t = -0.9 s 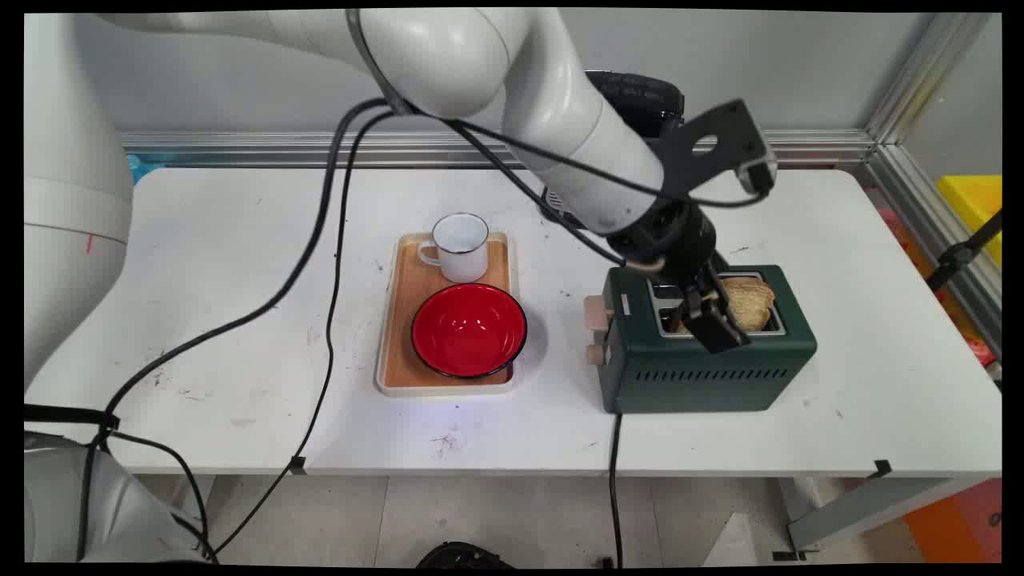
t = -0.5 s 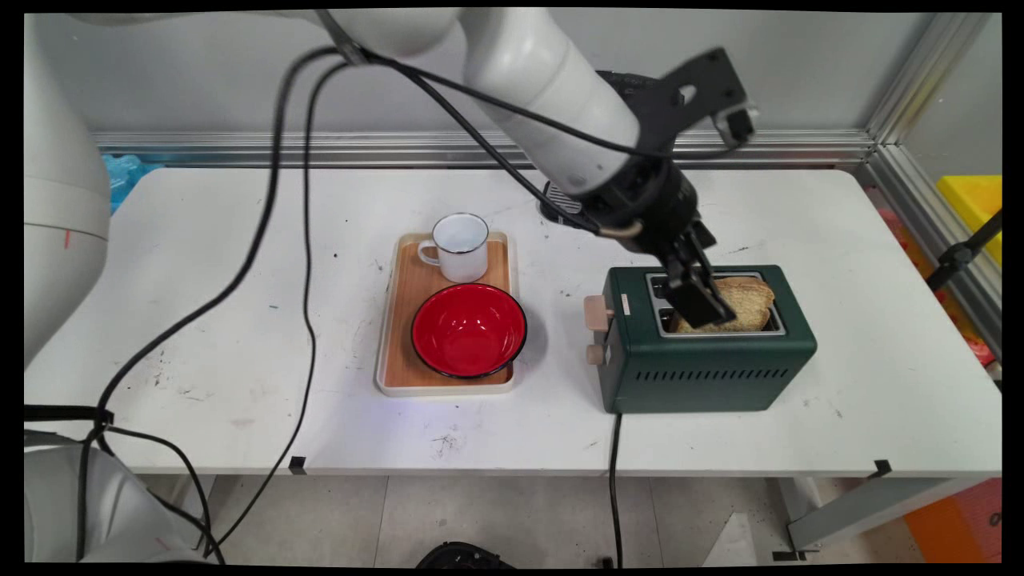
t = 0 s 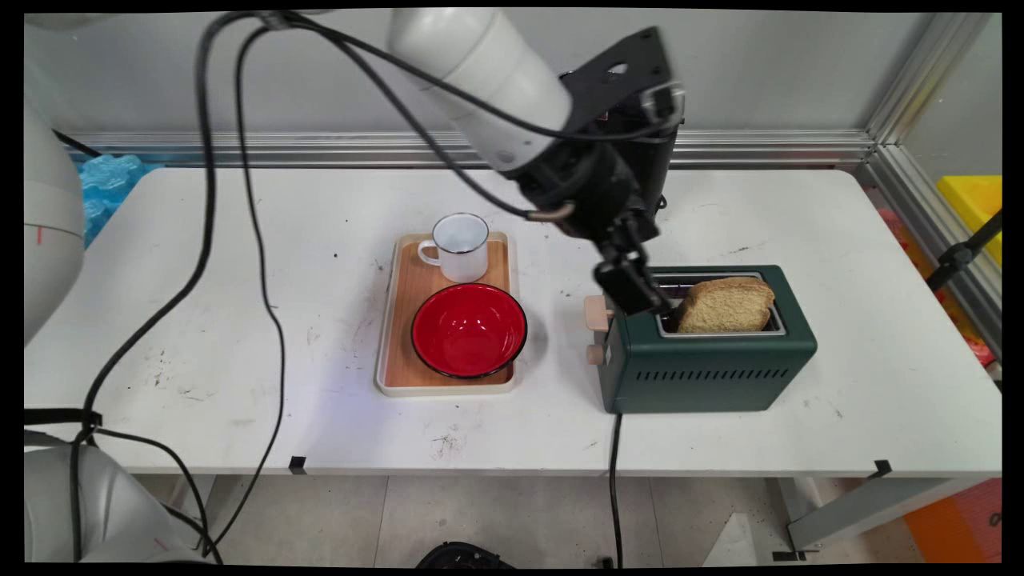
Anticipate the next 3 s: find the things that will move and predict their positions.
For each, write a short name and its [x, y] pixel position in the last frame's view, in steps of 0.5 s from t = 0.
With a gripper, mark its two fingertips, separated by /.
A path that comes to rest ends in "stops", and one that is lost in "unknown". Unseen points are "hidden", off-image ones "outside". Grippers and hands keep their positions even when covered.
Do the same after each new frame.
beige toaster lever: [595, 312] [595, 312] [595, 313] [595, 313] [595, 321] [593, 331] [592, 338]
robot gripper: [661, 312]/[658, 283] [607, 305]/[607, 294] [604, 310]/[604, 300] [605, 316]/[605, 306] [604, 322]/[604, 313] [595, 329]/[595, 319] [587, 338]/[587, 328]

